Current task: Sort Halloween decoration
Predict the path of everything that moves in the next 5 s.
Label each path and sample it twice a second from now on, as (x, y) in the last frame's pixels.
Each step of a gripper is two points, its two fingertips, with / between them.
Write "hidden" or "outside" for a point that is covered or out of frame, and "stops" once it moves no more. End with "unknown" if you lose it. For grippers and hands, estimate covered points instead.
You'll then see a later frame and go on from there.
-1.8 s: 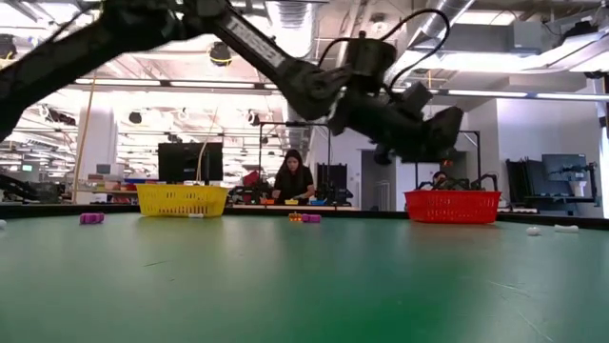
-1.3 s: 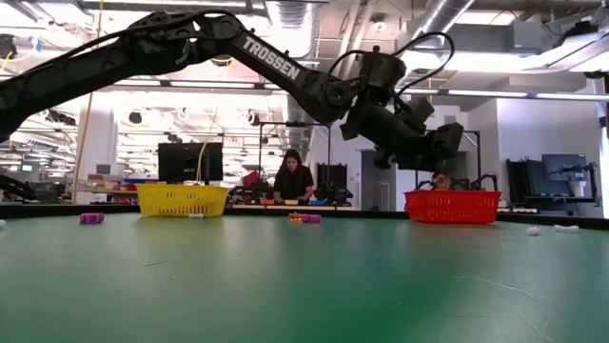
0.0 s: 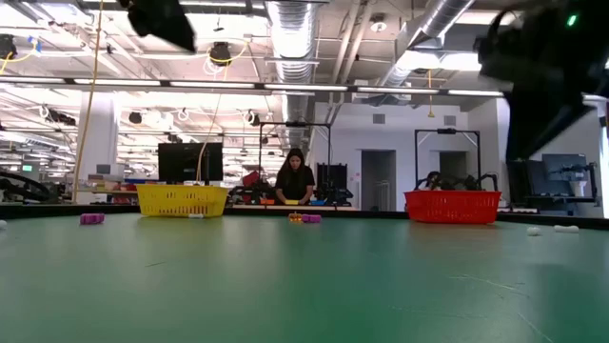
white toy bone: (534, 232) (534, 232) (536, 232) (537, 232) (537, 232) (552, 232) (556, 233) (560, 234) (551, 232) (523, 227) (495, 221)
robot's left gripper: (196, 54)/(196, 45) outside outside outside outside outside outside outside outside outside outside
robot's right gripper: (509, 158)/(519, 157) (533, 205)/(552, 201) (526, 228)/(546, 224) (514, 207)/(532, 203) (520, 236)/(539, 232) (535, 229)/(553, 224) (556, 171)/(566, 168) (584, 170)/(572, 169) (578, 227)/(561, 222) (572, 255)/(558, 251) (515, 227)/(514, 227)

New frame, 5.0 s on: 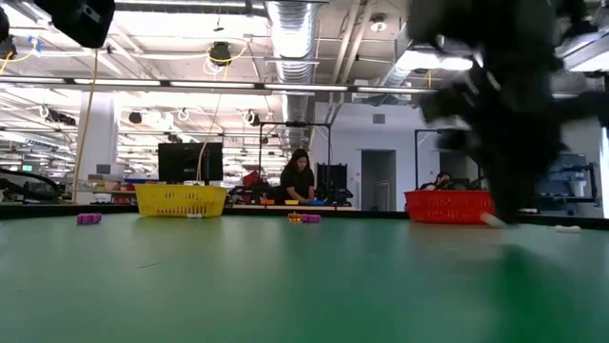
white toy bone: (495, 221) (283, 90) hidden hidden hidden hidden hidden hidden hidden hidden hidden
robot's right gripper: (515, 227)/(514, 227) (173, 10)/(173, 12) outside outside (90, 19)/(116, 65) outside outside outside outside outside outside

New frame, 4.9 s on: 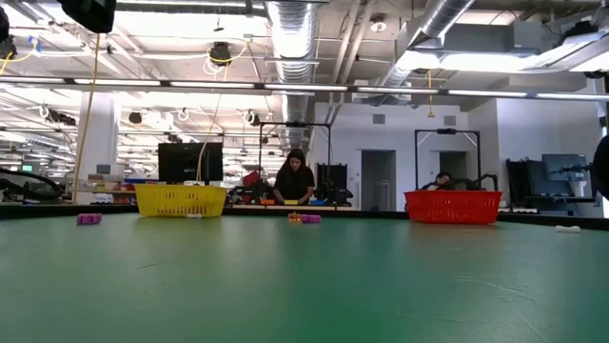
robot's right gripper: outside (580, 145)/(580, 146) outside outside outside outside/(8, 14) outside (481, 75)/(482, 78) (546, 179)/(554, 173) (557, 212)/(564, 207) (572, 231)/(579, 225)

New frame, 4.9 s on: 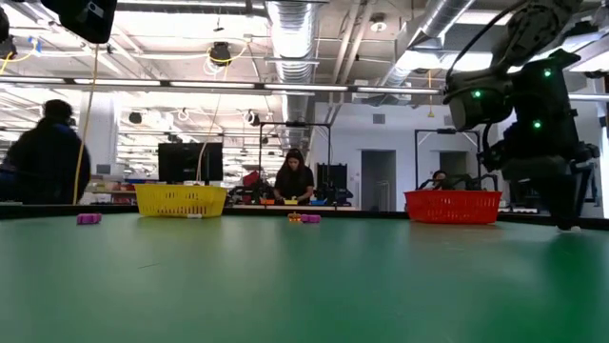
purple decoration: (311, 218) (311, 218) (311, 218) (312, 218) (316, 219) (322, 219) (326, 220) (325, 220) (324, 217) (257, 142) (204, 151)
robot's right gripper: (570, 229)/(578, 224) (534, 221)/(543, 217) (344, 178)/(355, 186) (289, 203)/(302, 206) (300, 239)/(313, 239) (312, 225)/(325, 223) (317, 201)/(332, 201) (315, 231)/(331, 231) (323, 220)/(327, 220) (260, 136)/(264, 138) (207, 146)/(211, 148)

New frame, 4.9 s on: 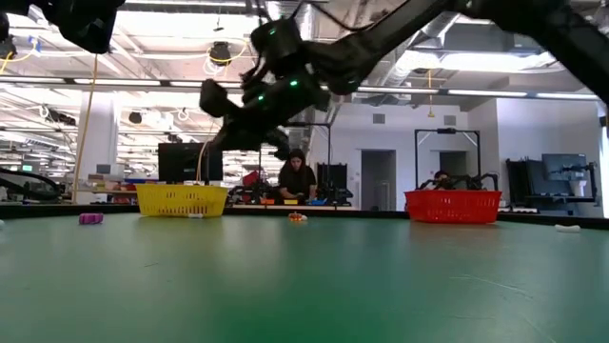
purple decoration: (210, 147) (178, 168) hidden hidden hidden hidden hidden hidden hidden hidden hidden
robot's left gripper: outside outside outside outside outside (117, 8)/outside (115, 40)/(77, 5) (125, 40)/(94, 7) stops
robot's right gripper: (216, 143)/(219, 146) (181, 157)/(189, 162) (188, 154)/(202, 164) (304, 74)/(312, 87) outside outside outside outside outside outside outside

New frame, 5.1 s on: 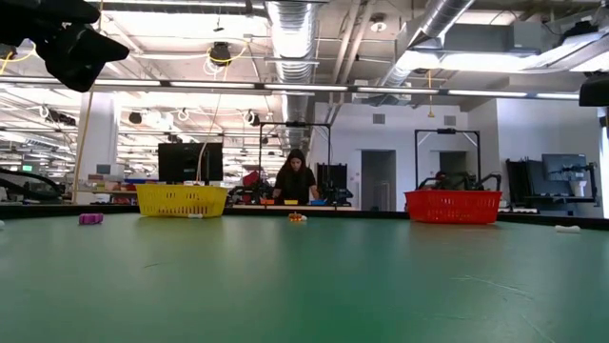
orange pumpkin decoration: hidden hidden hidden (506, 175) (455, 180) (438, 184) hidden hidden hidden hidden hidden
robot's left gripper: (125, 43)/(95, 10) (125, 43)/(95, 10) (125, 43)/(95, 11) (125, 43)/(95, 10) (124, 49)/(95, 16) (127, 55)/(101, 26) (134, 62)/(112, 38) (138, 97)/(126, 78) (103, 186)/(118, 180) (102, 223)/(120, 219) (80, 218)/(96, 216)
robot's right gripper: outside outside outside (524, 187)/(508, 181) (457, 176)/(455, 173) (436, 186)/(441, 181) (428, 184)/(438, 177) (332, 102)/(340, 109) (336, 85)/(339, 96) (339, 93)/(341, 105) (341, 68)/(340, 83)

